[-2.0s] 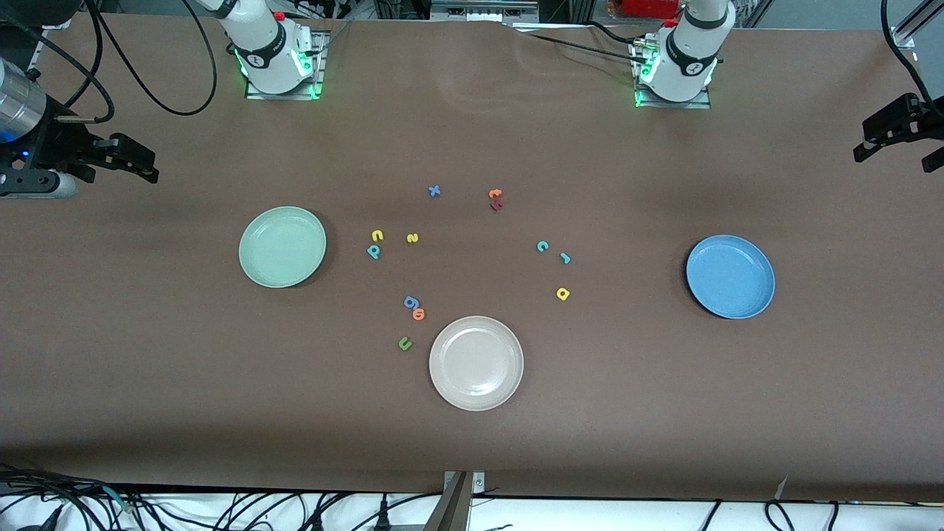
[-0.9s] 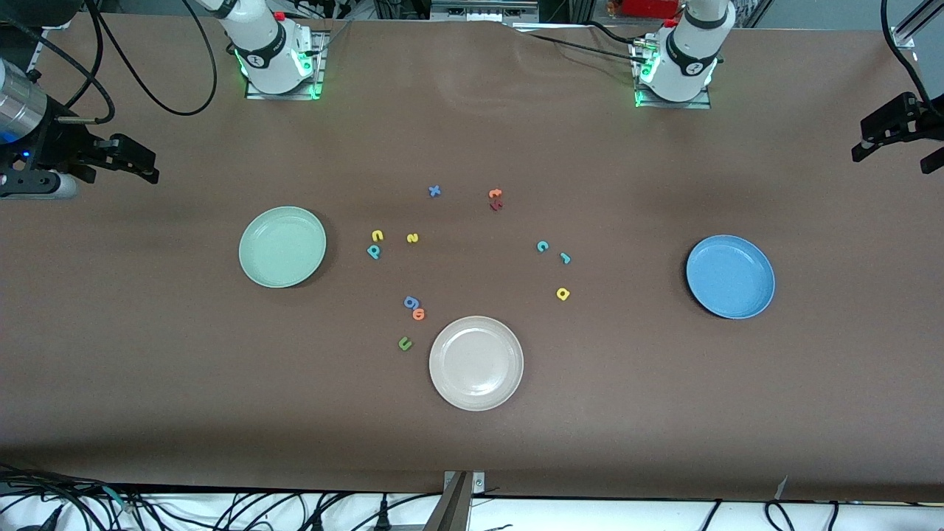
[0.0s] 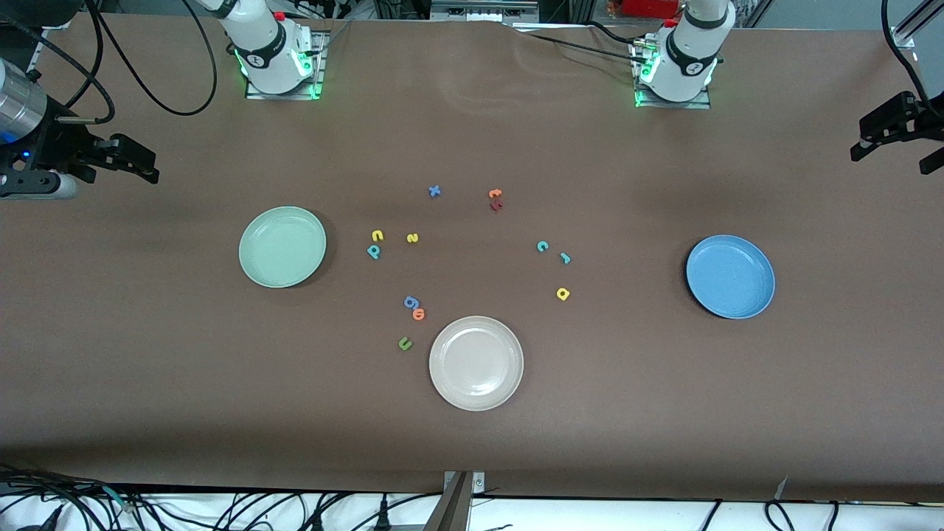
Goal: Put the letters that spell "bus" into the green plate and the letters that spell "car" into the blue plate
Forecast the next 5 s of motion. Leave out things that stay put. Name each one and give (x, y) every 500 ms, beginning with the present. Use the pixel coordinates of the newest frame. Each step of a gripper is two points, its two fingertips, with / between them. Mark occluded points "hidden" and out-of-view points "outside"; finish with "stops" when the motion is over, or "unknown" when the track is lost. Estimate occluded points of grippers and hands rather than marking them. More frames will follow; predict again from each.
robot's left gripper: (854, 155)/(919, 167) (854, 155)/(919, 167) (854, 155)/(919, 167) (855, 155)/(920, 168) (855, 156)/(920, 168) (855, 156)/(920, 168) (854, 156)/(920, 168) (846, 156)/(910, 169) (848, 156)/(913, 169) (839, 164)/(901, 177) (802, 191)/(854, 205)
robot's right gripper: (96, 177)/(154, 178) (96, 177)/(154, 178) (96, 177)/(154, 178) (96, 177)/(154, 178) (96, 177)/(153, 178) (96, 177)/(153, 178) (118, 186)/(174, 186) (223, 213)/(272, 210) (306, 220)/(348, 227) (352, 236)/(384, 245) (364, 248)/(386, 254)

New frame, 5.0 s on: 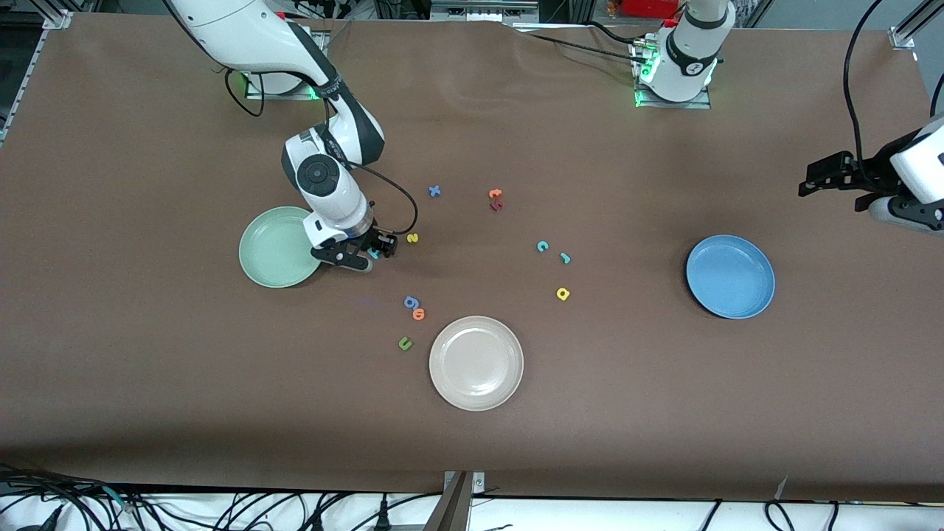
teal letter b: (373, 252) (372, 256) hidden hidden hidden hidden (280, 254) (280, 254) (280, 254) (280, 254) hidden
robot's left gripper: (802, 190)/(854, 204) (783, 205)/(833, 219) (708, 229)/(751, 248) (628, 254)/(665, 277) (574, 271)/(609, 290) (562, 272)/(595, 286) (550, 282)/(582, 296) (549, 286)/(576, 298) (554, 291)/(568, 297) (565, 300)/(576, 305) (616, 302)/(628, 307)
robot's right gripper: (364, 248)/(386, 254) (369, 251)/(379, 254) (340, 258)/(351, 260) (271, 253)/(283, 254) (265, 247)/(297, 250) (319, 230)/(357, 237) (356, 229)/(385, 235) (361, 234)/(386, 239) (369, 238)/(380, 240) (366, 238)/(377, 240) (293, 247)/(305, 247)

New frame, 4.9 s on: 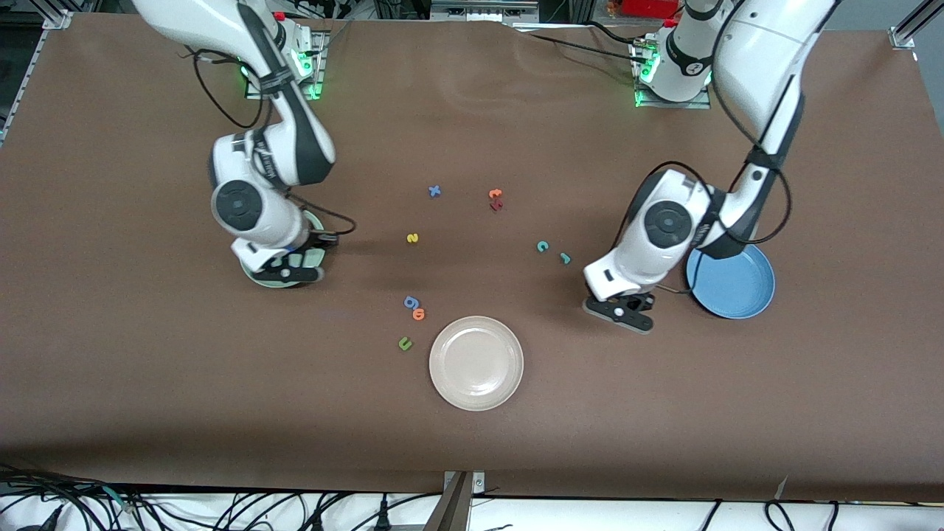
yellow letter s: (413, 237) (413, 237) (413, 237) (413, 237) (413, 237) (413, 238) (412, 240) hidden hidden hidden (267, 239)
robot's left gripper: (604, 303)/(616, 308) (676, 290)/(688, 296) (706, 268)/(718, 274) (715, 266)/(726, 271) (707, 263)/(734, 277) (675, 261)/(706, 273) (605, 247)/(638, 249) (581, 251)/(610, 240) (555, 264)/(578, 245) stops
robot's right gripper: (309, 246)/(321, 246) (271, 243)/(298, 242) (330, 226)/(359, 230) (391, 220)/(416, 225) (399, 234)/(419, 238) (401, 237)/(419, 241) (405, 239)/(416, 242) (387, 246)/(398, 247) (295, 247)/(307, 245) (259, 239)/(279, 236) (241, 243)/(284, 238)

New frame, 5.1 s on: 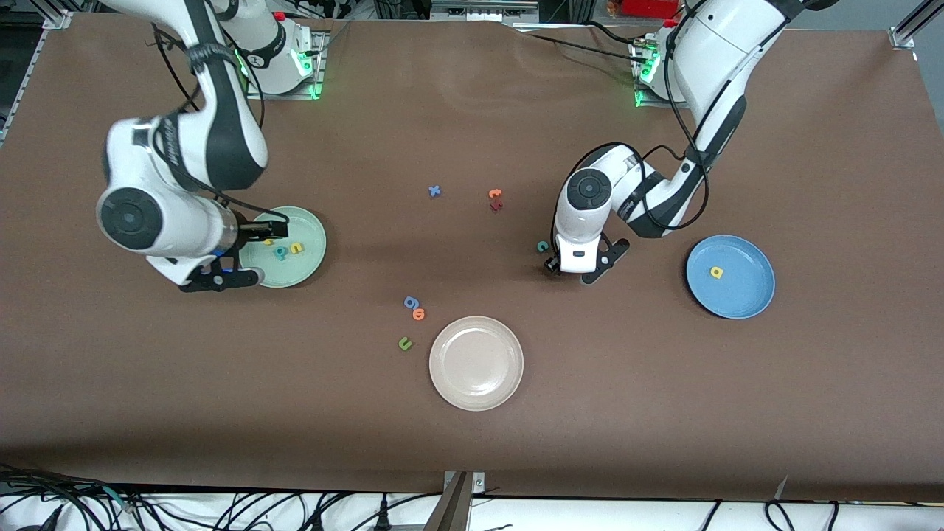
robot's left gripper: (556, 270)/(575, 252) (556, 269)/(575, 252) (556, 269)/(573, 254) (559, 265)/(564, 261) (561, 266)/(567, 262) (600, 273)/(607, 271) (647, 274)/(655, 274) (692, 274)/(700, 276) (731, 273)/(739, 276) (742, 276)/(750, 280) (715, 270)/(743, 281)
robot's right gripper: (232, 237)/(278, 233) (184, 208)/(237, 203) (125, 170)/(183, 167) (106, 168)/(163, 169) (110, 180)/(166, 181) (109, 180)/(166, 181) (101, 184)/(157, 186) stops

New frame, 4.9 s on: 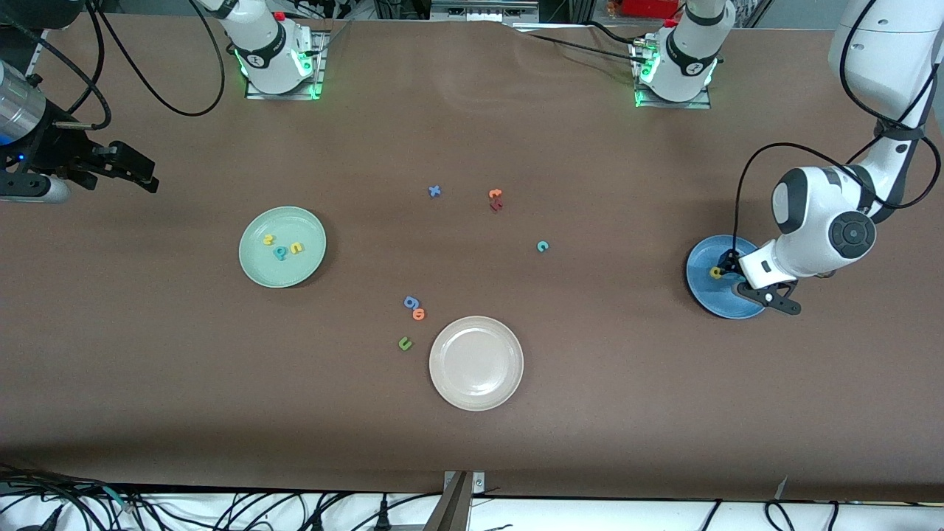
robot's left gripper: (724, 271)/(751, 282) (653, 262)/(682, 268) (582, 247)/(612, 243) (541, 249)/(567, 238) (527, 255)/(551, 243) (526, 253)/(549, 243) (530, 251)/(552, 243) (537, 249)/(547, 245) (577, 255)/(588, 254) (687, 264)/(699, 266) (738, 271)/(749, 275)

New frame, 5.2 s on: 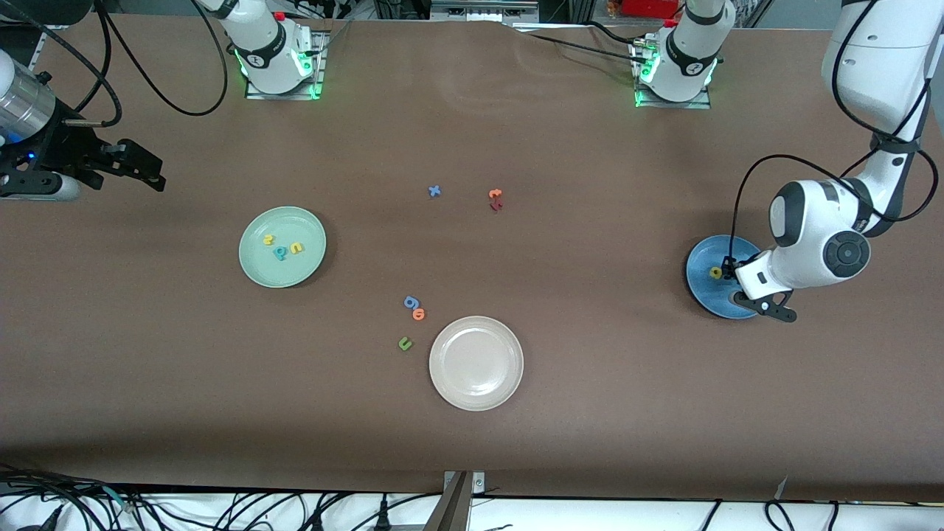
robot's left gripper: (728, 275)/(739, 279) (733, 271)/(763, 282) (789, 240)/(842, 256) (837, 194)/(903, 209) (852, 146)/(923, 162) (826, 124)/(893, 139) (798, 117)/(862, 135) (800, 116)/(864, 134) (804, 118)/(868, 136) (813, 120)/(880, 138) (813, 120)/(880, 139)

